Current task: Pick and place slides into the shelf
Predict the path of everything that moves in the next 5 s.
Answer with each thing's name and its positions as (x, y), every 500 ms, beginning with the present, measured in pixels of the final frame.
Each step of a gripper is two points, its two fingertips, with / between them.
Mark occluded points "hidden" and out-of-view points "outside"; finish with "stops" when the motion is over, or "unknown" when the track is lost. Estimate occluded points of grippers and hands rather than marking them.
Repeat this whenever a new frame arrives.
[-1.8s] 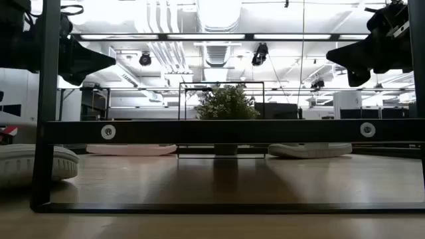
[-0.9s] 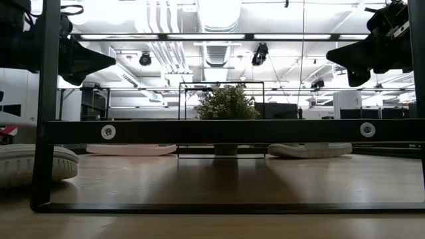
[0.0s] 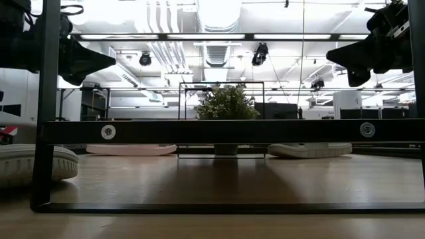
robot's left gripper: (114, 67)/(114, 67) (114, 67)/(114, 67) (114, 67)/(114, 67) (114, 67)/(114, 67) (115, 45)/(115, 45) (112, 26)/(112, 26) (115, 31)/(115, 31) (122, 48)/(122, 48) (124, 49)/(124, 49) (129, 40)/(129, 40) (132, 28)/(132, 28)
robot's right gripper: (326, 57)/(326, 57) (326, 57)/(326, 57) (326, 57)/(326, 57) (326, 57)/(326, 57) (326, 57)/(326, 57) (326, 56)/(326, 56) (327, 49)/(327, 49) (339, 49)/(339, 49) (350, 56)/(350, 57) (350, 64)/(357, 76) (348, 71)/(357, 84)

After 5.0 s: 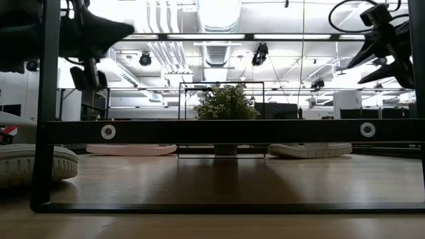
beige slide sandal: (310, 145) (310, 145) (310, 145) (310, 145) (310, 145) (310, 145) (310, 145) (310, 145) (311, 145) (311, 142) (316, 126)
robot's left gripper: (132, 28)/(132, 28) outside outside outside outside outside outside outside outside stops
robot's right gripper: (348, 71)/(357, 84) (318, 35)/(324, 49) (310, 35)/(318, 44) (311, 77)/(320, 87) (307, 100)/(316, 109) (306, 111)/(315, 120) (310, 122)/(319, 131) (304, 127)/(313, 136) (305, 130)/(309, 134) (306, 131)/(306, 131) (301, 110)/(301, 110)

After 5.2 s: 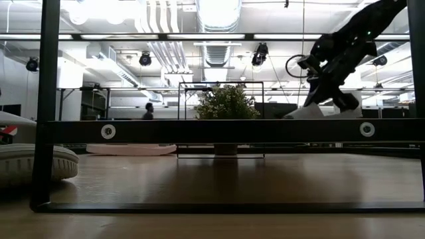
beige slide sandal: (319, 119) (318, 99) (317, 68) (310, 50) (289, 51) (270, 55) (249, 67) (238, 79) (232, 90) (227, 96) (225, 100)
robot's right gripper: (305, 106)/(305, 106) (310, 86)/(310, 86) (309, 55)/(309, 55) (302, 34)/(302, 34) (277, 33)/(277, 33) (263, 36)/(263, 36) (239, 44)/(239, 44) (231, 56)/(231, 56) (224, 65)/(224, 65) (216, 75)/(216, 75) (214, 81)/(214, 81)

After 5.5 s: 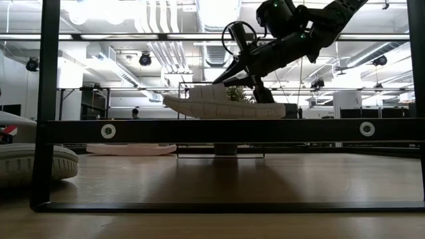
beige slide sandal: (224, 105) (223, 110) (222, 116) (222, 116) (222, 114) (224, 122) stops
black metal-framed shelf: (229, 110) (229, 110) (228, 110) (228, 110) (230, 110) (237, 110) (239, 110) stops
robot's right gripper: (214, 86)/(214, 86) (212, 94)/(212, 94) (212, 97)/(212, 97) (212, 98)/(212, 98) (212, 97)/(214, 101) (213, 100)/(219, 108) (214, 101)/(222, 112) (215, 95)/(225, 105) (224, 92)/(235, 103) (229, 64)/(239, 76) (247, 39)/(256, 52)

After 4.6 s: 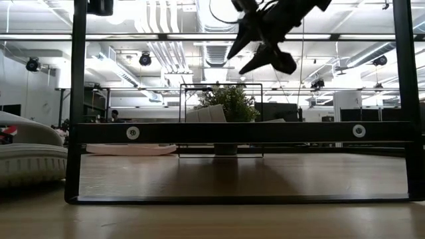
robot's left gripper: outside outside (122, 10)/(122, 10) (83, 24)/(83, 24) (5, 48)/(5, 48) outside outside outside outside outside outside
robot's right gripper: (230, 58)/(240, 71) (250, 32)/(258, 46) (269, 18)/(273, 28) (268, 5)/(271, 16) (266, 4)/(269, 15) (267, 2)/(270, 14) (266, 3)/(269, 14) (264, 0)/(268, 12) outside/(269, 10) outside/(269, 11) (266, 2)/(269, 13)

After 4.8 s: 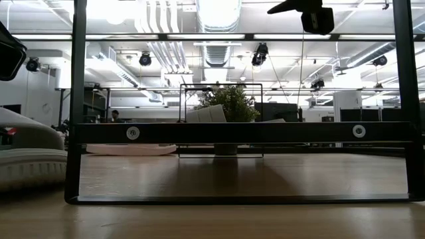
beige slide sandal: (18, 153) (17, 151) (19, 105) (37, 30) (54, 17) (71, 3) hidden hidden hidden hidden hidden
robot's right gripper: (266, 1)/(269, 12) (266, 2)/(269, 13) (266, 2)/(269, 12) outside/(262, 1) outside outside outside outside outside outside outside

